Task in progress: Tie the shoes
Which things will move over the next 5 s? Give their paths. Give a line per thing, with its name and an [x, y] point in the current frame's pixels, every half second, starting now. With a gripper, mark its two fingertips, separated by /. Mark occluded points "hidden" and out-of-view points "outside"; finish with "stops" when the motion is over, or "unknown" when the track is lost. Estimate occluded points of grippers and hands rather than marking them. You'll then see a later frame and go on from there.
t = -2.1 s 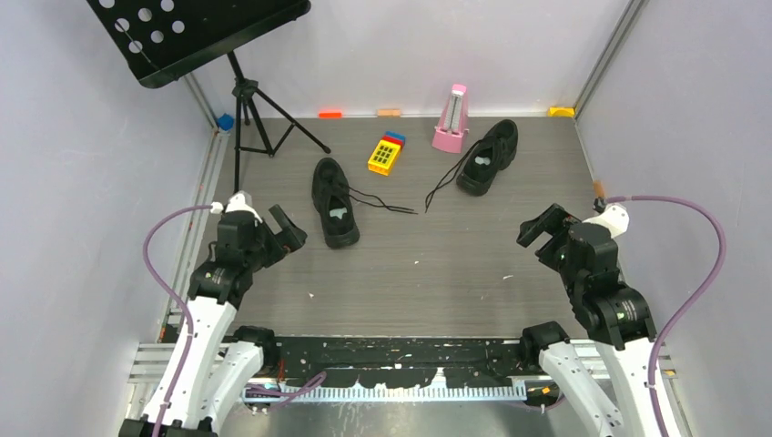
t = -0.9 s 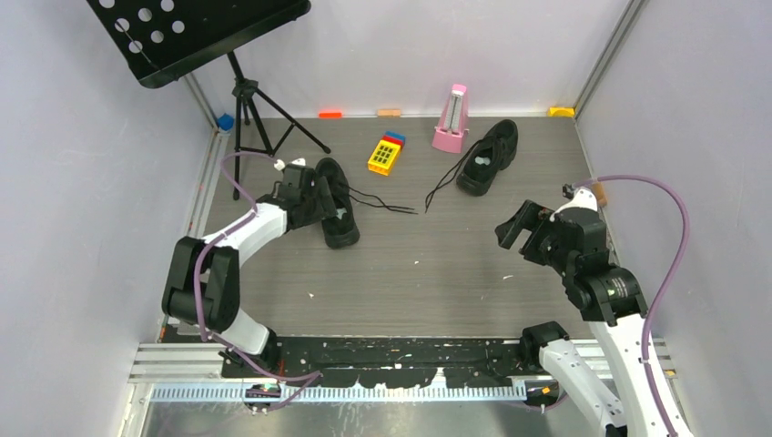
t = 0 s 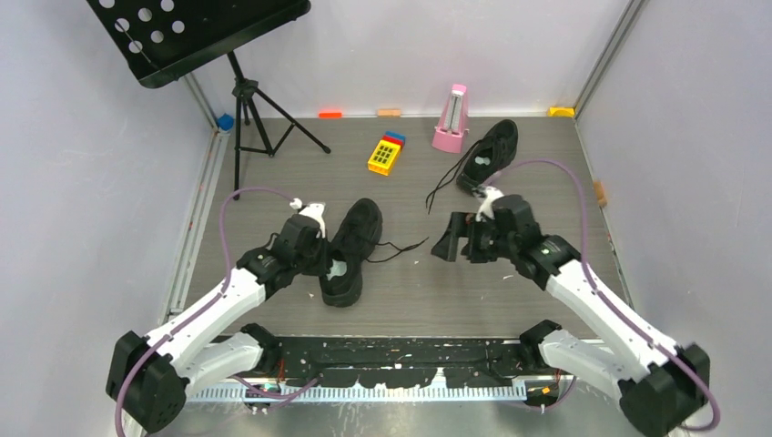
black lace-up shoe: [351, 252] [339, 248] [334, 232] [341, 223] [345, 217] [344, 221] [347, 213] [348, 204] [349, 198] [348, 201] [355, 242]
robot's left gripper: [329, 261]/[330, 261] [314, 264]/[316, 264] [309, 245]/[311, 245] [314, 231]/[316, 231] [317, 225]/[319, 225] [317, 230]/[318, 231] [321, 224]/[323, 224] [320, 216]/[322, 216] [322, 212]/[324, 212] [321, 212]/[323, 212] [329, 262]/[331, 262]
robot's right gripper: [433, 251]/[460, 251] [387, 255]/[410, 238] [368, 249]/[382, 226] [364, 242]/[372, 213] [358, 249]/[364, 221] [360, 255]/[365, 232] [377, 262]/[385, 232] [374, 256]/[382, 225] [366, 253]/[369, 220] [366, 243]/[366, 243] [380, 242]/[380, 242]

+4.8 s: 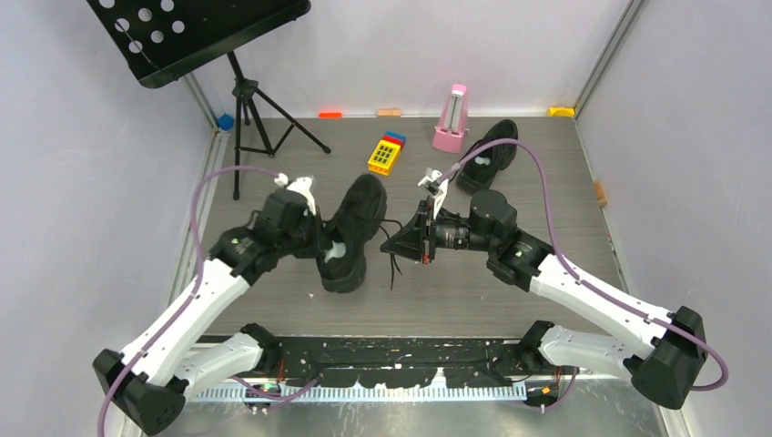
black lace-up shoe: [351, 233] [362, 258] [375, 263] stops
robot's left gripper: [329, 243]/[331, 243] [342, 269]/[345, 269] [345, 254]/[370, 254] [340, 234]/[360, 239] [361, 232]/[369, 234] [369, 237]/[370, 237] [374, 240]/[375, 241] [373, 242]/[374, 242] [372, 241]/[373, 242] stops
robot's right gripper: [382, 245]/[382, 245] [380, 227]/[380, 227] [397, 218]/[397, 218] [393, 227]/[393, 227] [394, 230]/[394, 230] [393, 231]/[395, 230] [401, 224]/[403, 224] [405, 222]/[406, 222] [412, 221]/[414, 221] [398, 234]/[398, 234] [370, 246]/[370, 246]

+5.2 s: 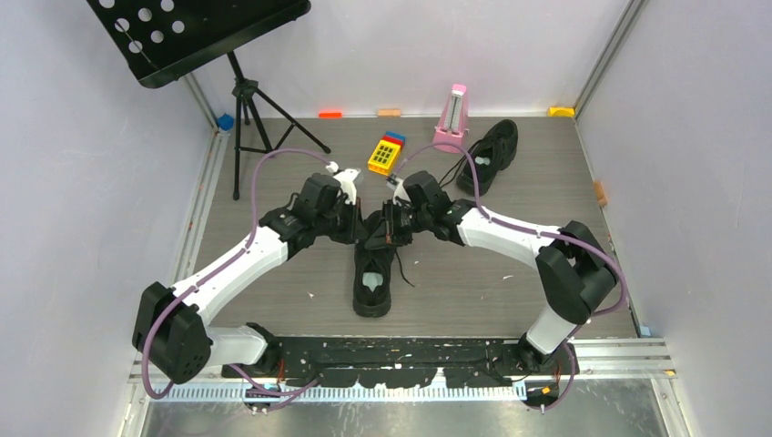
robot's left gripper: [367, 235]/[368, 235] [373, 239]/[373, 240] [359, 238]/[371, 240] [330, 236]/[341, 235] [346, 239]/[357, 238] [356, 238]/[357, 237] [345, 237]/[346, 237] [347, 236]/[348, 236] [345, 238]/[345, 238] [343, 235]/[344, 235] [329, 237]/[330, 237]
robot's right gripper: [367, 246]/[367, 246] [365, 234]/[365, 234] [356, 222]/[356, 222] [355, 224]/[355, 224] [354, 224]/[354, 224] [353, 223]/[353, 223] [378, 222]/[388, 224] [383, 233]/[400, 225] [371, 227]/[385, 214] [370, 225]/[371, 223] [404, 229]/[404, 229]

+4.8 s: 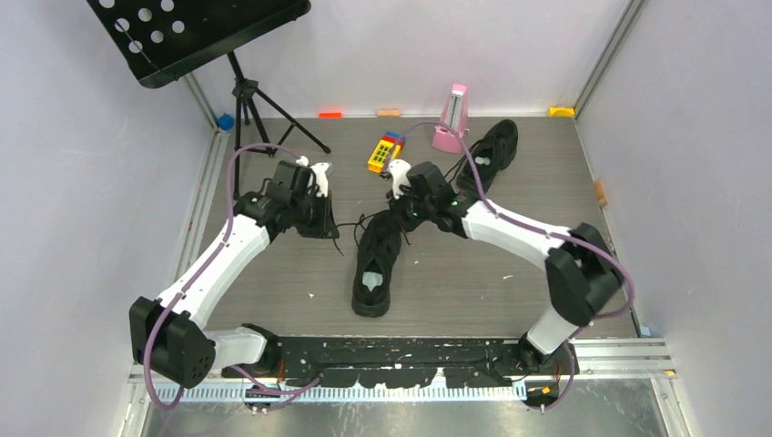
black lace-up shoe: [376, 263] [376, 263] [376, 263] [376, 263] [376, 263] [376, 263] [376, 262] [384, 257] [407, 239] stops
robot's left gripper: [337, 234]/[338, 234] [315, 236]/[316, 236] [274, 251]/[274, 250] [246, 244]/[247, 243] [245, 234]/[246, 233] [286, 243]/[316, 236] [342, 257]/[365, 262] [325, 248]/[350, 251] [330, 239]/[358, 245] [358, 227]/[379, 239] [372, 238]/[383, 246]
robot's right gripper: [390, 222]/[390, 222] [427, 260]/[427, 260] [445, 281]/[445, 281] [457, 274]/[457, 274] [467, 268]/[468, 269] [420, 272]/[448, 271] [377, 279]/[404, 272] [396, 265]/[396, 265] [412, 245]/[426, 243] [409, 234]/[432, 230] [424, 233]/[448, 229]

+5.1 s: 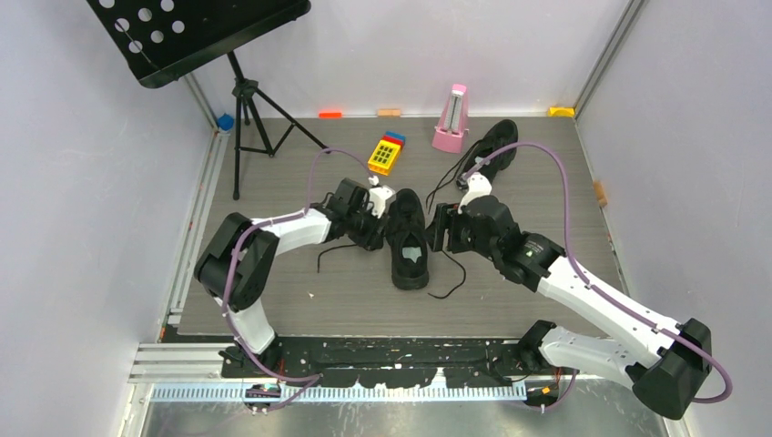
robot's left gripper: [374, 239]/[382, 245] [381, 233]/[381, 233] [372, 232]/[373, 232] [380, 225]/[381, 225] [385, 225]/[386, 225] [387, 225]/[388, 225] [390, 224]/[391, 224] [392, 225]/[402, 229] [389, 221]/[399, 223] [393, 217]/[405, 219] [387, 218]/[394, 219]
robot's right gripper: [425, 233]/[447, 230] [420, 234]/[437, 230] [394, 219]/[411, 213] [386, 211]/[407, 210] [382, 210]/[402, 211] [385, 210]/[402, 212] [391, 210]/[393, 210] stops

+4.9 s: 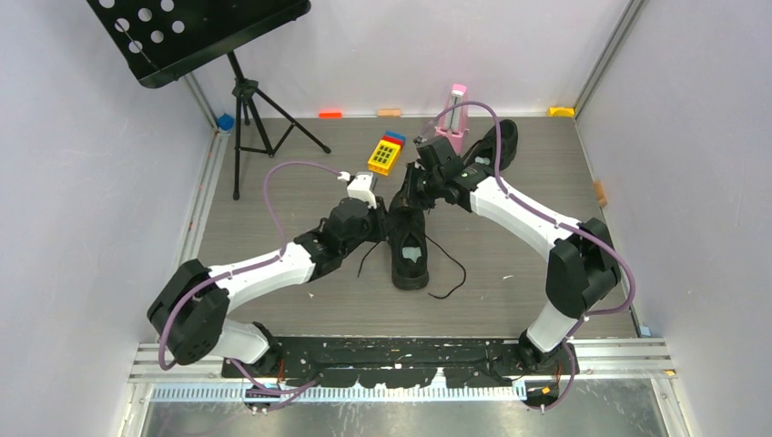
robot's right gripper: [395, 206]/[395, 206] [393, 207]/[394, 207] [388, 204]/[398, 206] [391, 204]/[398, 206] [394, 207]/[406, 209] [397, 207]/[403, 208] [397, 207]/[410, 211] [397, 212]/[404, 214] [399, 212]/[399, 212] stops

